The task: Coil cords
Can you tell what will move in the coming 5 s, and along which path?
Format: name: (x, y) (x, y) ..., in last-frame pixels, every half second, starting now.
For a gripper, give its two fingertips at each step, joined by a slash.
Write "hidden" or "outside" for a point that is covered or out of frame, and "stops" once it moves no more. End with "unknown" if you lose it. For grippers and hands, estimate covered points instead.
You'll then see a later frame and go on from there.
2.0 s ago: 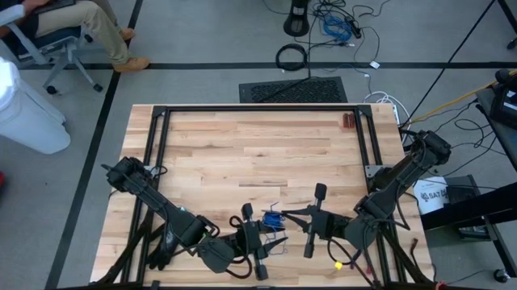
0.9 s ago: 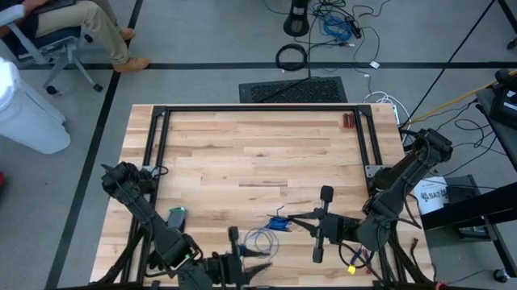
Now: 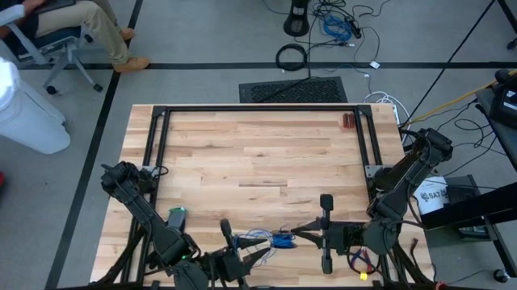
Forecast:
spool of blue wire: (283, 240) (283, 242) (283, 242) (282, 242) (277, 242) (272, 241) (272, 244) (271, 240) (271, 237) stops
robot's left gripper: (268, 239)/(271, 247) (275, 245)/(276, 254) (277, 245)/(277, 248) (275, 251)/(275, 251) (265, 248)/(265, 248) (265, 247)/(265, 247) (265, 251)/(265, 251) (263, 244)/(263, 244) (264, 242)/(264, 242) stops
robot's right gripper: (291, 230)/(291, 230) (290, 233)/(290, 233) (290, 233)/(290, 233) (296, 235)/(296, 232) (309, 236)/(308, 230) (320, 224)/(319, 218) (302, 228)/(300, 220) (289, 236)/(288, 227) (281, 236)/(280, 226) (276, 234)/(275, 226) (275, 229)/(275, 229)

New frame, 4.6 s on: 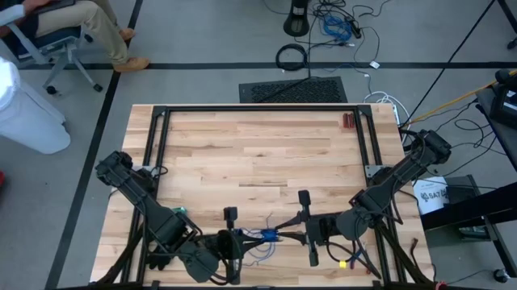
spool of blue wire: (269, 235) (272, 234) (277, 234) (284, 236) (284, 235) (294, 237) stops
robot's left gripper: (264, 239)/(264, 240) (263, 239)/(264, 243) (258, 247)/(258, 254) (253, 249)/(253, 255) (249, 249)/(248, 259) (233, 247)/(233, 256) (227, 248)/(228, 258) (248, 247)/(250, 256) (276, 262)/(278, 273) (280, 237)/(287, 249) (287, 241)/(292, 254)
robot's right gripper: (275, 233)/(275, 228) (275, 228)/(275, 227) (284, 227)/(284, 227) (292, 229)/(292, 229) (292, 229)/(292, 229) (302, 230)/(302, 229) stops

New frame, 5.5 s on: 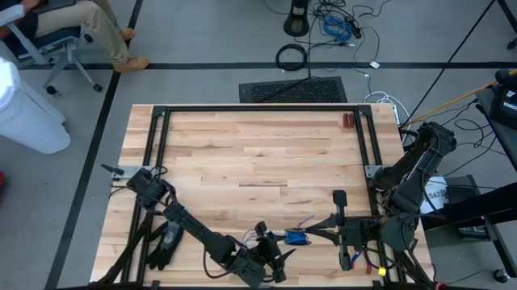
spool of blue wire: (296, 238) (296, 238) (297, 238) (296, 237) (287, 228) (280, 220) (280, 214) (279, 208) (279, 204) (282, 210) (286, 217)
robot's left gripper: (290, 237)/(295, 249) (293, 243)/(293, 244) (284, 244)/(285, 244) (258, 253)/(259, 254) (245, 257)/(245, 258) (268, 232)/(269, 234) (286, 226)/(286, 227) (297, 221)/(297, 221) (298, 220)/(298, 220) (293, 224)/(293, 225) (287, 231)/(288, 239)
robot's right gripper: (306, 230)/(306, 230) (306, 230)/(306, 230) (306, 231)/(306, 231) (307, 232)/(307, 232) (299, 227)/(299, 227) (290, 211)/(290, 211) (292, 199)/(292, 199) (290, 198)/(290, 198) (288, 200)/(288, 200) (290, 202)/(290, 202) (296, 212)/(296, 212)

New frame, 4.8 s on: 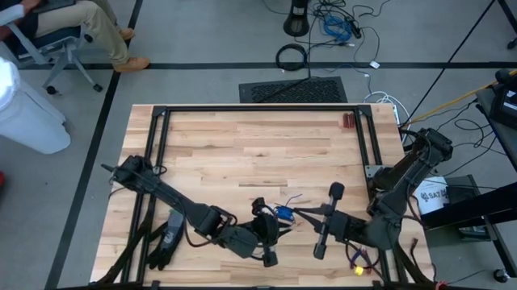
spool of blue wire: (284, 213) (294, 223) (301, 229) (302, 231) (302, 231) (302, 231) (302, 232) (300, 233) (295, 236) (288, 232) (278, 217)
robot's left gripper: (291, 225)/(292, 229) (287, 247)/(287, 255) (288, 245)/(290, 253) (290, 241)/(292, 252) (290, 238)/(293, 250) (290, 235)/(292, 243) (288, 235)/(289, 236) (265, 219)/(265, 219) (246, 212)/(246, 212) (234, 215)/(234, 215) (251, 218)/(251, 218)
robot's right gripper: (294, 208)/(294, 208) (303, 217)/(303, 217) (313, 225)/(313, 225) (313, 225)/(313, 225) (313, 225)/(313, 225) (313, 225)/(313, 225) (313, 225)/(313, 225) (313, 226)/(313, 226) (308, 226)/(308, 226) (295, 227)/(295, 227) (288, 213)/(288, 213)

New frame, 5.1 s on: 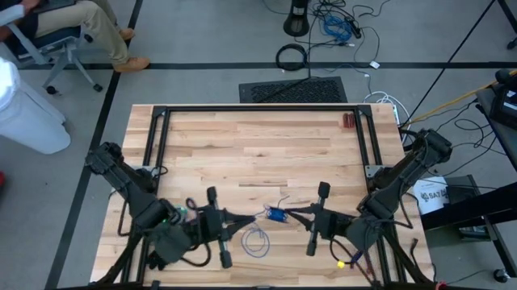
spool of blue wire: (276, 214) (271, 205) (273, 209) (276, 209) (277, 207) (280, 209) (285, 213) (290, 217) (296, 222) (296, 229) (296, 246)
robot's left gripper: (256, 217)/(256, 217) (278, 225)/(278, 225) (287, 232)/(287, 232) (291, 238)/(291, 238) (289, 248)/(289, 248) (298, 235)/(298, 235) (297, 238)/(297, 239) (292, 244)/(293, 255) (285, 262)/(285, 273) (278, 245)/(281, 257) (279, 257)/(281, 271)
robot's right gripper: (286, 210)/(286, 210) (280, 201)/(280, 201) (282, 205)/(282, 205) (286, 204)/(286, 204) (287, 202)/(287, 202) (286, 205)/(286, 205) (286, 205)/(286, 205) (288, 206)/(288, 206) (301, 215)/(301, 215) (303, 221)/(303, 221) (301, 239)/(301, 239)

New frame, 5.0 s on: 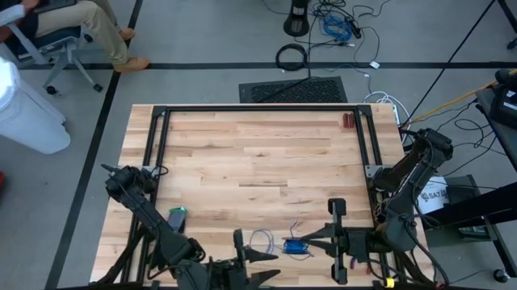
spool of blue wire: (296, 246) (294, 246) (292, 246) (293, 247) (290, 248) (282, 248) (283, 249) (284, 248) (284, 248) (283, 247) (295, 239)
robot's left gripper: (279, 257)/(281, 271) (283, 248)/(286, 262) (273, 251)/(277, 264) (283, 240)/(287, 253) (286, 249)/(286, 250) (276, 252)/(276, 252) (274, 256)/(274, 256) (276, 253)/(276, 254) (277, 253)/(277, 253) (276, 252)/(277, 256) (269, 256)/(269, 262)
robot's right gripper: (301, 239)/(301, 239) (297, 239)/(297, 239) (296, 240)/(296, 240) (296, 240)/(296, 240) (296, 241)/(296, 241) (295, 243)/(295, 238) (298, 245)/(297, 239) (296, 245)/(294, 235) (290, 244)/(289, 237) (289, 239)/(288, 239) (300, 230)/(300, 230)

